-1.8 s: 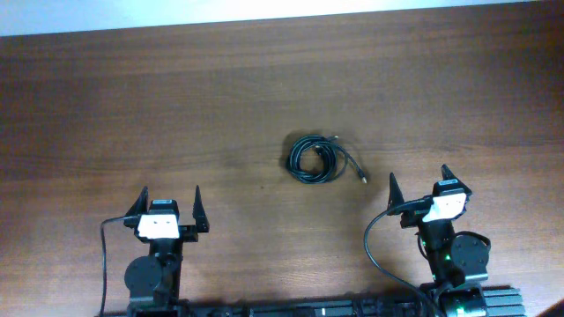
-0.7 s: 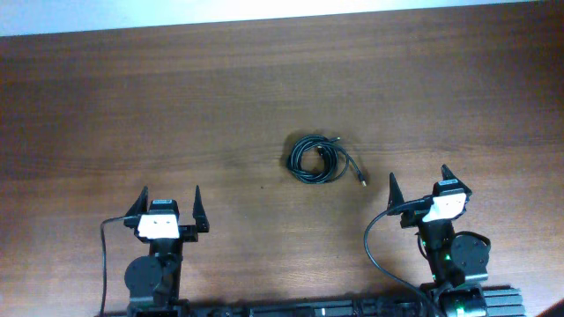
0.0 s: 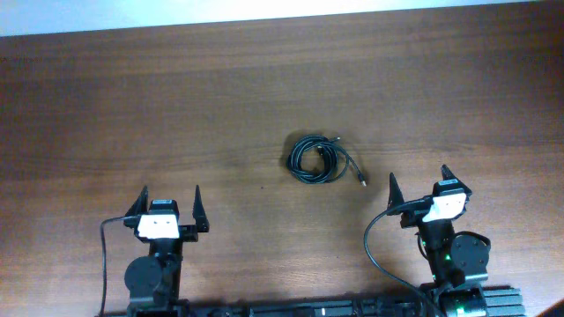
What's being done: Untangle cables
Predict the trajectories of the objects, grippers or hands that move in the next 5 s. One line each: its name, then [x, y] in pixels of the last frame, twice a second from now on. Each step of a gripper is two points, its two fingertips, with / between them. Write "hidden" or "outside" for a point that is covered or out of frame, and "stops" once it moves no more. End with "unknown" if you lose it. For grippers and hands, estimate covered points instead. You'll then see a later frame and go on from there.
long black cable: [316, 159] [316, 159] [316, 159] [316, 159] [316, 159] [316, 159] [321, 157] [331, 164] [288, 176] [277, 186] [269, 166]
short black cable: [323, 160] [323, 160] [323, 160] [323, 160] [323, 160] [323, 160] [329, 159] [331, 173] [289, 186] [277, 195] [272, 175]
robot's left gripper: [148, 188]/[196, 187] [149, 188]/[197, 187] [144, 191]/[194, 191] [180, 169]/[223, 175] [194, 162]/[230, 157] [284, 172]/[319, 168] [301, 172]/[336, 171] [310, 149]/[310, 149] [240, 174]/[264, 163] [259, 185]/[260, 185] [243, 161]/[244, 161]

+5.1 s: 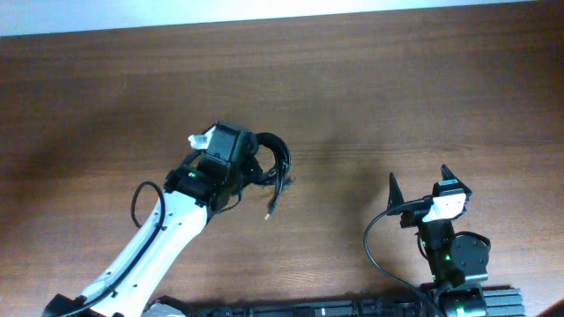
long black cable: [267, 160] [289, 183] [296, 190] [297, 166] [293, 156] [284, 151] [301, 174] [308, 183] [299, 175] [280, 139] [299, 145]
short black cable: [271, 169] [293, 190] [300, 197] [304, 170] [302, 158] [292, 147] [308, 171] [315, 180] [306, 172] [286, 134] [304, 143]
robot's left gripper: [244, 167]/[244, 166] [263, 201]/[280, 173] [275, 163]/[285, 180] [284, 153]/[285, 154] [272, 161]/[272, 161] [267, 166]/[267, 165] [247, 200]/[286, 183] [261, 177]/[292, 182] [286, 181]/[286, 181] [263, 144]/[263, 144] [288, 138]/[288, 138]
robot's right gripper: [392, 174]/[439, 167] [392, 174]/[439, 167] [392, 174]/[439, 167] [392, 174]/[439, 167] [392, 174]/[439, 167] [386, 175]/[427, 168] [375, 171]/[398, 179] [358, 119]/[388, 126] [357, 120]/[388, 127] [324, 146]/[355, 150] [319, 147]/[346, 143]

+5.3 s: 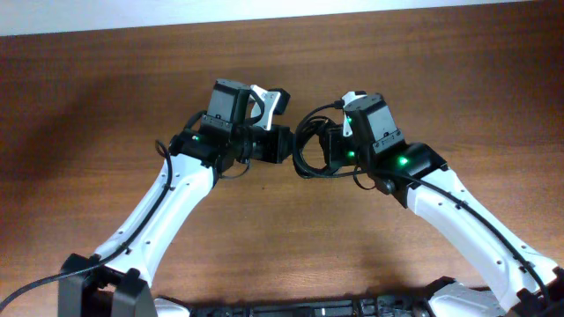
long black cable: [310, 148] [297, 139] [287, 123] [273, 132] [282, 164] [284, 163] [283, 147] [276, 125] [262, 120] [266, 119] [280, 136]
short black cable: [315, 148] [301, 144] [297, 130] [278, 137] [289, 170] [291, 169] [289, 147] [282, 120] [279, 122] [291, 126] [295, 146]
robot's left gripper: [300, 143]/[300, 143] [279, 129]/[279, 129] [218, 97]/[218, 97] [261, 113]/[263, 113] [233, 156]/[255, 147] [258, 176]/[275, 168] [274, 177]/[274, 177] [251, 129]/[251, 129] [254, 131]/[255, 131] [248, 122]/[249, 122] [256, 118]/[256, 118]
robot's right gripper: [322, 140]/[342, 138] [308, 154]/[308, 154] [354, 141]/[354, 141] [356, 147]/[366, 148] [354, 150]/[367, 151] [354, 150]/[367, 151] [354, 151]/[367, 153] [304, 144]/[318, 144] [292, 147]/[293, 147] [356, 148]/[356, 148] [320, 154]/[333, 158]

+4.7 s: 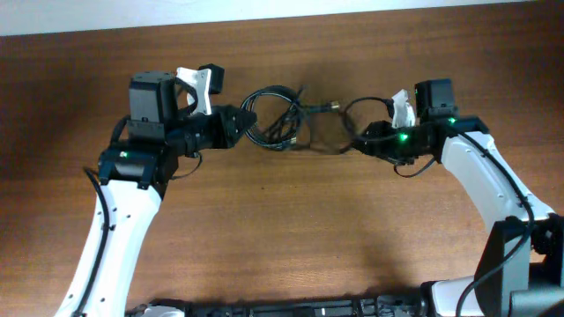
long black cable: [275, 119] [284, 148] [272, 145] [247, 139] [255, 140] [255, 140] [269, 137] [260, 114] [271, 122] [319, 145] [345, 151]
short black cable: [300, 127] [292, 159] [281, 157] [256, 148] [264, 148] [267, 149] [280, 149] [271, 124] [278, 129] [324, 146] [352, 150]
robot's left gripper: [253, 116]/[253, 116] [252, 119]/[252, 119] [240, 125]/[240, 125] [208, 118]/[208, 118] [232, 122]/[232, 122] [234, 104]/[234, 104] [225, 98]/[225, 98] [255, 87]/[255, 87] [241, 80]/[241, 80] [283, 137]/[287, 137] [256, 129]/[292, 120]
robot's right gripper: [353, 145]/[368, 151] [295, 149]/[312, 151] [261, 149]/[279, 138] [364, 150]/[367, 150] [273, 160]/[302, 138] [276, 197]/[277, 197] [317, 163]/[336, 151] [289, 164]/[290, 164] [364, 163]/[376, 162] [395, 158]/[407, 162] [392, 156]/[415, 164]

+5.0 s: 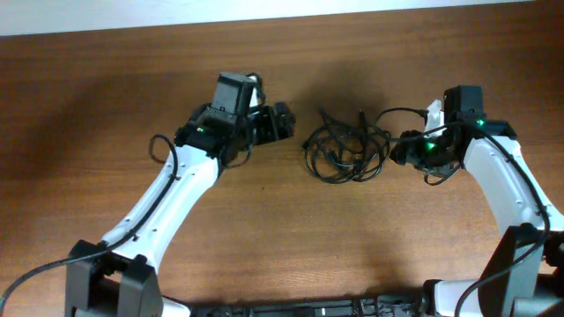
long black cable: [345, 151] [347, 153] [313, 151] [254, 144] [240, 150] [232, 171] [230, 182] [241, 176] [268, 167] [296, 171] [299, 172]
short black cable: [352, 150] [355, 151] [317, 156] [265, 142] [255, 144] [253, 146] [252, 146] [266, 144] [303, 140] [343, 141] [342, 143]
robot's left gripper: [256, 129]/[292, 120] [340, 137]/[340, 137] [322, 100]/[322, 100] [198, 86]/[198, 86] [254, 159]/[288, 153] [154, 153]/[193, 122] [190, 148]/[220, 138] [232, 144]/[233, 144] [273, 124]/[274, 124] [210, 103]/[224, 106] [230, 115]/[261, 123]
robot's right gripper: [392, 156]/[415, 164] [405, 161]/[428, 173] [325, 131]/[355, 126] [377, 144]/[413, 157] [370, 151]/[405, 163] [370, 152]/[404, 163] [369, 151]/[404, 163] [362, 144]/[394, 152] [313, 134]/[324, 130] [384, 139]/[390, 141] [329, 116]/[359, 112]

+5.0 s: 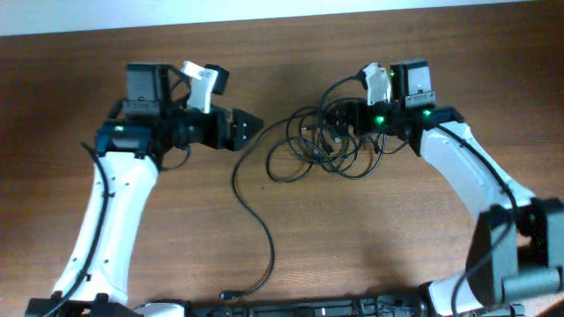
long black cable: [299, 172] [299, 172] [299, 171] [324, 159] [342, 168] [348, 166] [286, 146] [228, 131] [252, 137] [252, 137] [269, 139]
short black cable: [342, 143] [341, 143] [337, 143] [388, 133] [376, 116] [393, 127] [406, 97] hidden [551, 167] [559, 137] [519, 139]
robot's left gripper: [230, 115]/[261, 123] [273, 127]/[305, 135] [266, 131]/[303, 129] [181, 145]/[216, 129] [236, 106]/[261, 114] [351, 133]/[368, 166] [373, 138]/[373, 138] [201, 119]/[201, 119] [244, 123]/[244, 123] [245, 121]/[245, 122] [268, 107]/[269, 107]
robot's right gripper: [329, 116]/[359, 112] [372, 127]/[410, 134] [361, 126]/[386, 130] [423, 86]/[423, 86] [340, 61]/[340, 61] [425, 81]/[425, 81] [421, 96]/[421, 96] outside outside [557, 130]/outside [460, 51]/[505, 60]

